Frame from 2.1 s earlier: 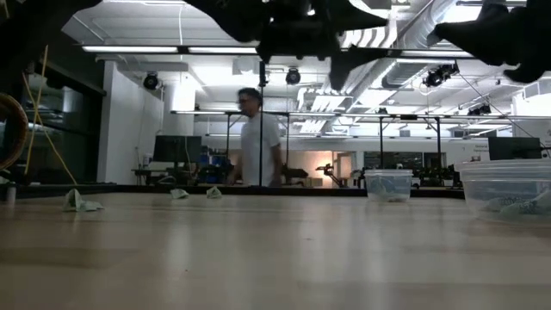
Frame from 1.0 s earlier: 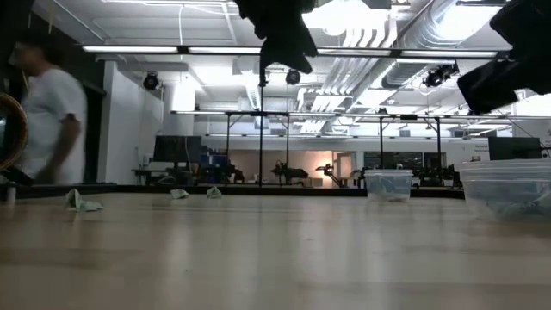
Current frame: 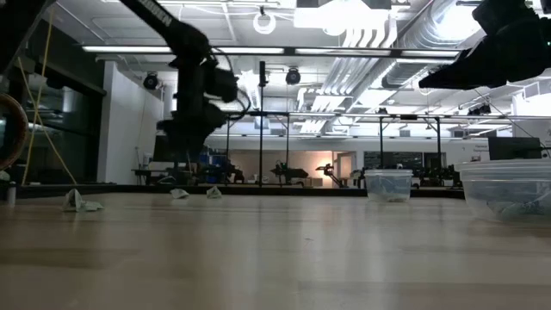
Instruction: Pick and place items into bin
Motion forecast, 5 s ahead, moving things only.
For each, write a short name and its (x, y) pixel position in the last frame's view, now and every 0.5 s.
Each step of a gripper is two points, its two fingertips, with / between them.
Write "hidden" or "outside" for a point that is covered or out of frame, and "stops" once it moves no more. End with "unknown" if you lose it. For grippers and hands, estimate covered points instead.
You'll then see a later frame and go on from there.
pale tea bag: (179, 194) (179, 194) (177, 194) (177, 194) (205, 177) (272, 136) (340, 96) (384, 68) (412, 49) (414, 43) (414, 40)
robot's left gripper: (182, 160)/(195, 160) (171, 186)/(186, 186) (171, 189)/(186, 187) (168, 194)/(181, 195) (169, 197)/(172, 197) (233, 164)/(234, 162) (343, 95)/(344, 93) (396, 76)/(397, 74) (412, 65)/(414, 63) (415, 56)/(417, 54) (416, 54)/(418, 51)
robot's right gripper: (424, 82)/(420, 84) (425, 83)/(420, 84) (424, 84)/(419, 84) (424, 84)/(419, 84) (424, 84)/(419, 84) (425, 72)/(418, 72) (424, 44)/(416, 48) (418, 49)/(412, 57) (416, 39)/(411, 48) (415, 34)/(411, 44) (414, 37)/(413, 40)

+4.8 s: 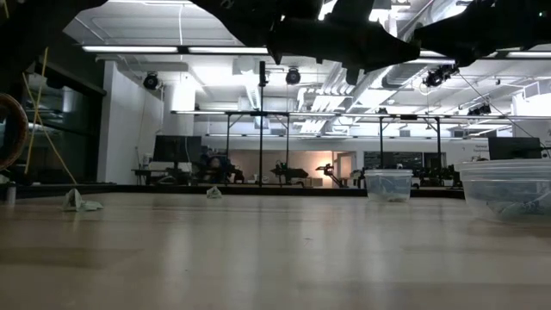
pale tea bag: (414, 41) (415, 39) (432, 40) (487, 98) (519, 140) (519, 170) (517, 200) stops
robot's left gripper: (416, 55)/(418, 52) (417, 53)/(421, 46) (354, 67)/(356, 45) (293, 75)/(295, 61) (210, 73)/(211, 63) (149, 51)/(145, 37) (148, 46)/(143, 28) (160, 113)/(154, 91) (107, 155)/(107, 145) (85, 189)/(86, 187) (72, 205)/(70, 207)
robot's right gripper: (414, 36)/(412, 42) (414, 35)/(413, 36) (432, 42)/(432, 42) (520, 109)/(520, 109) (527, 139)/(527, 139) (524, 148)/(502, 156) (409, 58)/(393, 73) (377, 74)/(367, 84) (377, 77)/(367, 86) stops

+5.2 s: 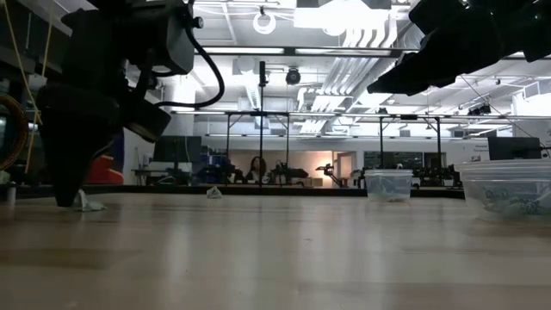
pale tea bag: (82, 201) (98, 198) (174, 185) (292, 100) (294, 96) (299, 90) (304, 87) (326, 74) (441, 77) (504, 112) (504, 160)
robot's left gripper: (71, 205)/(69, 207) (87, 206)/(86, 207) (165, 196)/(163, 195) (288, 112)/(287, 110) (291, 107)/(291, 105) (297, 100)/(296, 98) (302, 91)/(301, 89) (300, 94)/(294, 80) (290, 119)/(278, 94) (290, 120)/(279, 97) (264, 143)/(269, 136)
robot's right gripper: (378, 81)/(368, 89) (378, 81)/(368, 89) (377, 75)/(366, 83) (391, 57)/(366, 57) (328, 78)/(312, 68) (312, 84)/(296, 74) (307, 83)/(300, 78) (312, 76)/(312, 75) (443, 89)/(442, 90) (524, 121)/(518, 123) (441, 87)/(422, 95)

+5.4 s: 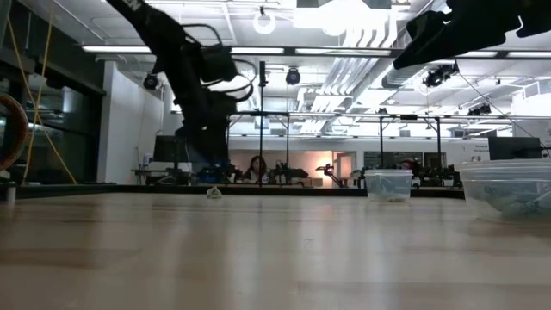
pale tea bag: (214, 193) (214, 193) (214, 193) (210, 193) (209, 193) (204, 193) (231, 174) (296, 79) (318, 43) (321, 40) (322, 40)
robot's left gripper: (214, 163)/(227, 160) (202, 186)/(222, 179) (206, 188)/(226, 182) (207, 193)/(220, 190) (206, 197)/(219, 194) (207, 198)/(213, 196) (224, 187)/(226, 186) (312, 78)/(312, 76) (327, 32)/(327, 30) (328, 27)/(328, 26) (328, 28)/(328, 26)
robot's right gripper: (414, 60)/(396, 65) (414, 63)/(396, 66) (415, 64)/(396, 67) (415, 64)/(397, 67) (417, 68)/(398, 70) (416, 68)/(398, 70) (408, 71)/(395, 73) (368, 73)/(367, 78) (348, 32)/(350, 40) (330, 35)/(335, 48) (319, 34)/(323, 46)

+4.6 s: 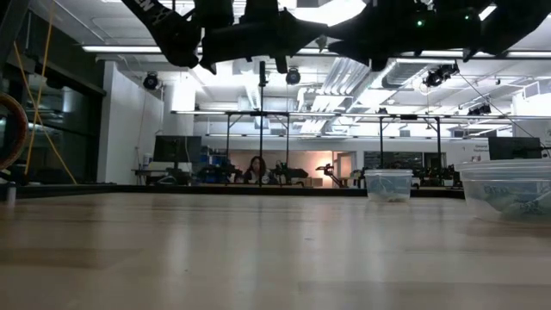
pale tea bag: (321, 40) (322, 40) (322, 40) (358, 54) (447, 86) (504, 176) (503, 199) stops
robot's left gripper: (328, 27)/(328, 26) (328, 28)/(328, 26) (328, 28)/(328, 25) (327, 34)/(327, 17) (299, 72)/(301, 47) (287, 85)/(289, 62) (270, 84)/(270, 59) (225, 77)/(211, 39) (140, 60)/outside outside outside
robot's right gripper: (326, 33)/(330, 46) (319, 35)/(323, 46) (321, 40)/(321, 42) (325, 58)/(325, 58) (427, 99)/(427, 100) (527, 118)/(518, 123) (435, 81)/(412, 92) (388, 81)/(376, 87) (388, 80)/(375, 87) (389, 68)/(375, 80) (390, 65)/(375, 77)

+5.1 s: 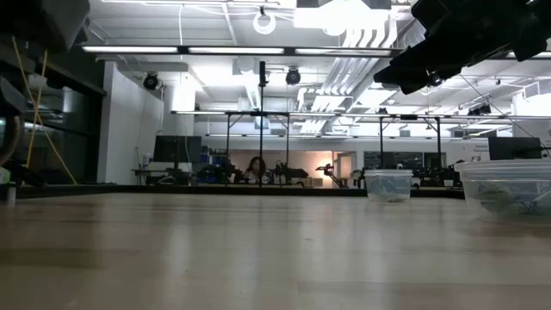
pale tea bag: hidden hidden hidden hidden hidden (77, 112) hidden hidden hidden hidden (392, 57)
robot's left gripper: outside outside outside outside outside (197, 80)/(196, 78) (362, 13)/(364, 12) outside outside outside outside
robot's right gripper: (389, 65)/(375, 77) (389, 66)/(375, 76) (389, 65)/(375, 76) (388, 62)/(373, 73) (388, 62)/(374, 73) (384, 54)/(371, 67) (388, 22)/(368, 34) outside/(362, 5) outside outside (397, 61)/(397, 62)

